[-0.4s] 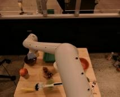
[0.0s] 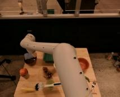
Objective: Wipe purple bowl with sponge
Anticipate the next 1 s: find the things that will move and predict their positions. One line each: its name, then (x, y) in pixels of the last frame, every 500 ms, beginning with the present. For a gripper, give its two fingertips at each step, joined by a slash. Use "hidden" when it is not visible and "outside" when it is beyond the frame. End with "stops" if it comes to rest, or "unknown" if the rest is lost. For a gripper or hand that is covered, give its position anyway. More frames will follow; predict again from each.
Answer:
blue sponge: (28, 56) (27, 58) (32, 59)
robot's right gripper: (32, 55)/(32, 55) (31, 57)/(31, 56) (36, 58)/(35, 58)

